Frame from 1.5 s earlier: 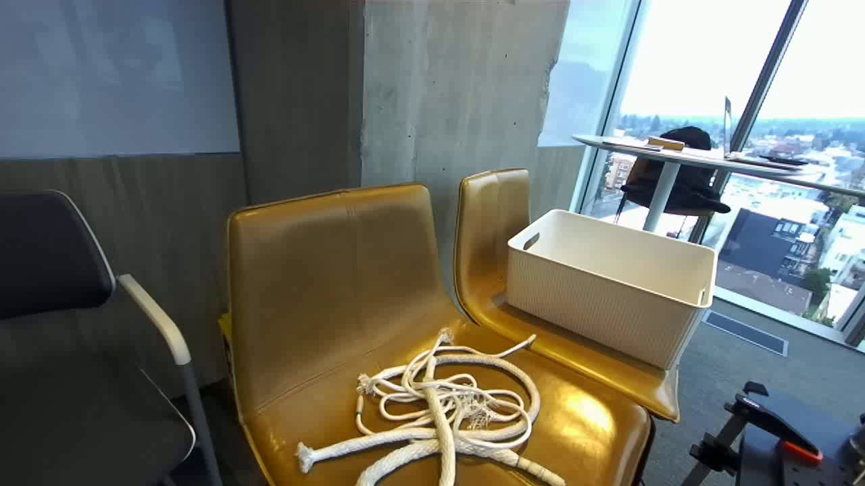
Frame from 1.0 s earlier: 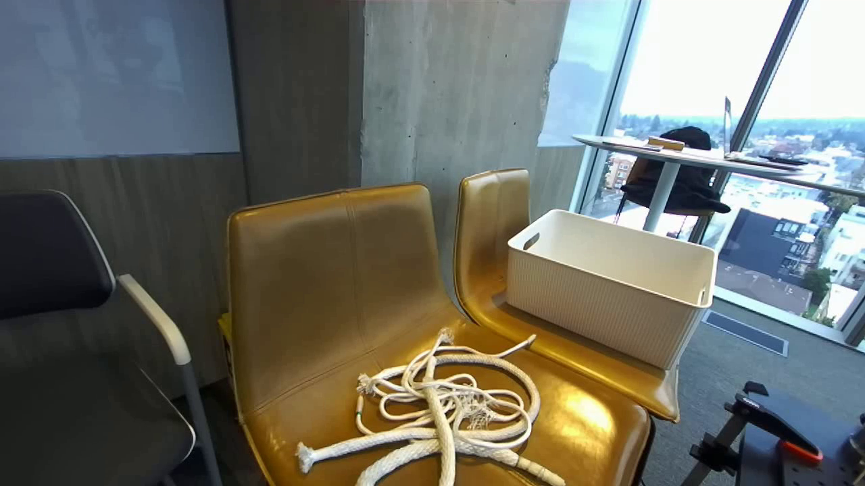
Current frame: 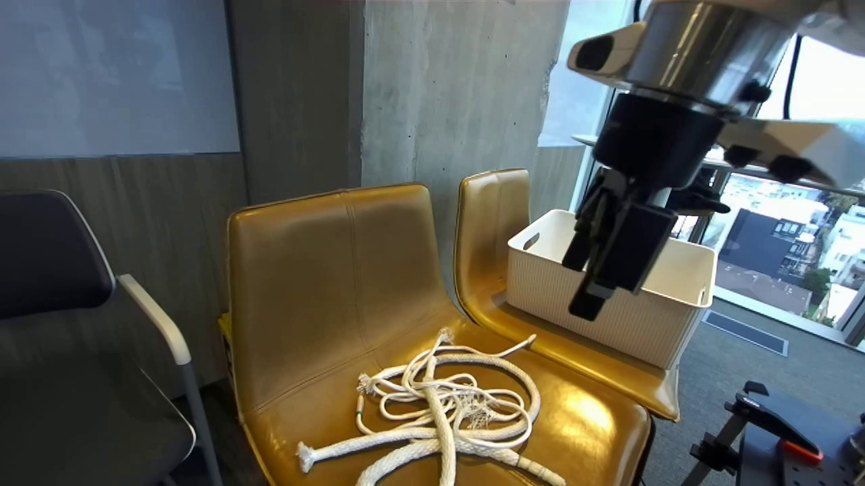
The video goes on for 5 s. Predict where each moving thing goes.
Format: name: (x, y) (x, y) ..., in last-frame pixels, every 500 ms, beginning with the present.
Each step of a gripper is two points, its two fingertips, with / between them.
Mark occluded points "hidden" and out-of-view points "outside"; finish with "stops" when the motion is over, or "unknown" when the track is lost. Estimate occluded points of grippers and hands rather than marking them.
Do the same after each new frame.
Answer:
bundle of white ropes: (441, 416) (441, 416) (441, 416) (441, 417) (442, 421) (443, 424) (452, 394) (466, 347) (516, 269) (584, 176) (653, 84)
gripper: (568, 269)/(576, 313) (479, 296)/(473, 338) (443, 343)/(436, 390) (439, 379)/(433, 429) (442, 408)/(439, 462) (442, 427)/(439, 458) (448, 429)/(448, 429) (470, 332)/(470, 332) (514, 181)/(514, 181) (598, 33)/(598, 33) outside

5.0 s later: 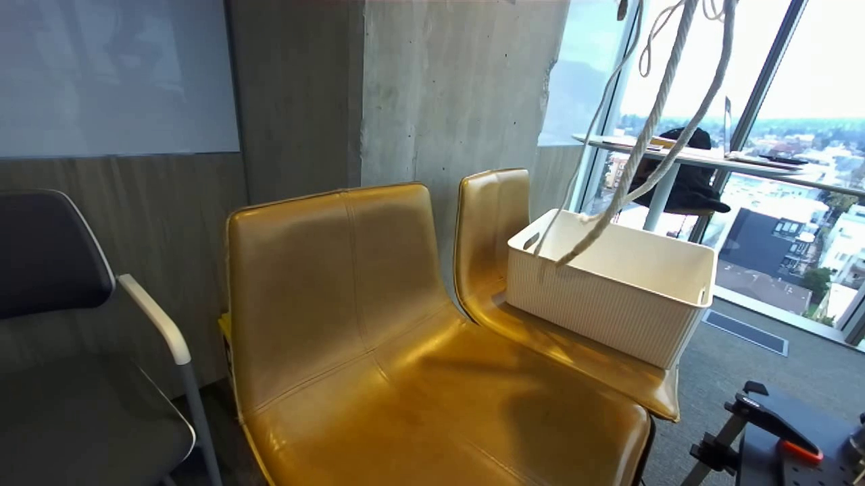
bundle of white ropes: (653, 84) (655, 105) (653, 130) (626, 177) (616, 231) hidden hidden hidden hidden hidden hidden
gripper: outside outside (661, 69)/(661, 69) (623, 135)/(623, 135) (623, 193)/(621, 200) (632, 225)/(630, 241) (630, 237)/(628, 257) (626, 250)/(620, 269) (612, 281)/(604, 298) (602, 294)/(593, 311) (593, 307)/(588, 316)

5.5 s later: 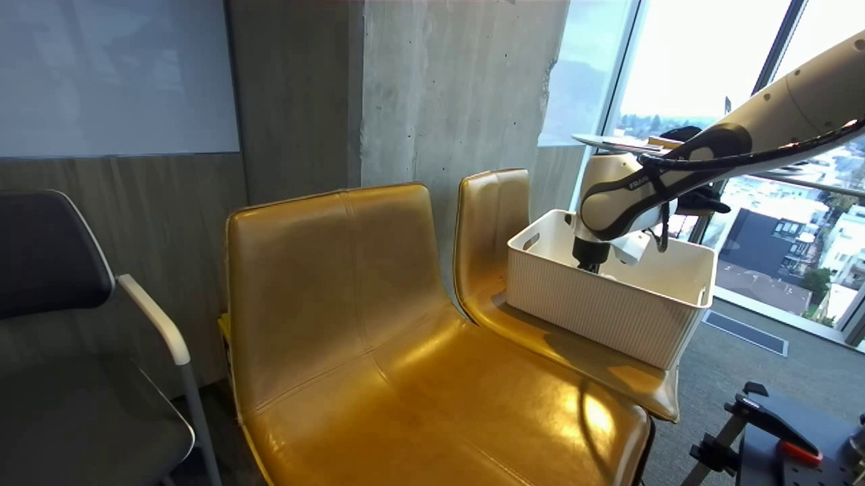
bundle of white ropes: hidden (591, 245) (577, 178) (534, 98) (450, 128) (414, 227) (445, 283) (445, 338) (441, 392) (439, 421) (439, 421)
gripper: (581, 304)/(581, 304) (580, 242)/(580, 242) (575, 156)/(575, 156) (536, 64)/(536, 64) (439, 69)/(439, 69) (410, 170)/(410, 170) (443, 227)/(442, 228) (466, 244)/(455, 257) (485, 237)/(470, 257) stops

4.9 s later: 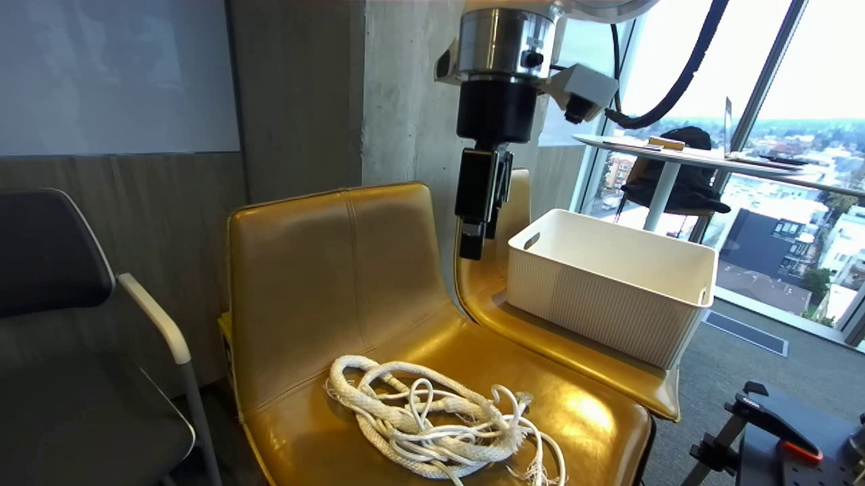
gripper: (486, 238)/(472, 258) (486, 238)/(472, 258) (486, 238)/(472, 258) (486, 238)/(472, 258) (476, 250)/(461, 277) (473, 285)/(459, 324) (469, 358)/(454, 405) (454, 418)/(439, 473) (446, 430)/(433, 483) (439, 445)/(434, 466) (436, 450)/(436, 450)

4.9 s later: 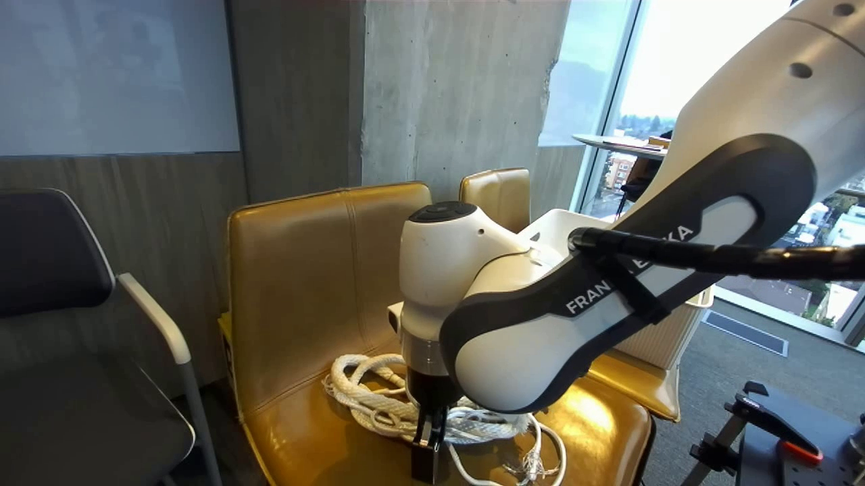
bundle of white ropes: (438, 412) (447, 383) (486, 294) (540, 169) (600, 79) (645, 73) (625, 129) (615, 192) (623, 225) (611, 261) (605, 285)
gripper: (436, 451)/(436, 451) (447, 398)/(447, 398) (486, 257)/(486, 257) (546, 105)/(546, 105) outside outside (637, 78)/(637, 78) (622, 162)/(622, 162) (636, 197)/(636, 197) (642, 206)/(636, 214) (641, 206)/(626, 227)

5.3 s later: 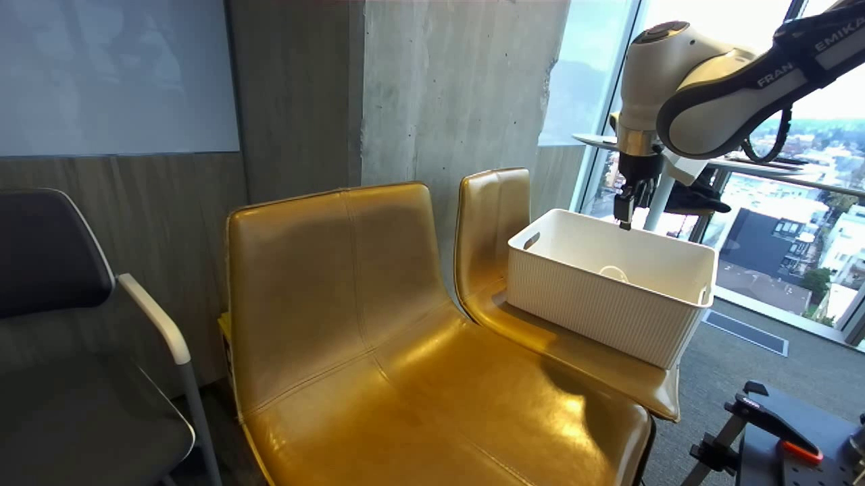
gripper: (641, 206)/(626, 226) (637, 212)/(617, 236) (622, 237)/(601, 256) (634, 238)/(613, 252) (629, 246)/(608, 260) (629, 246)/(608, 260) (632, 265)/(609, 279) (619, 278)/(596, 292) (609, 283)/(587, 297) (602, 288)/(587, 298) (593, 293)/(591, 294)

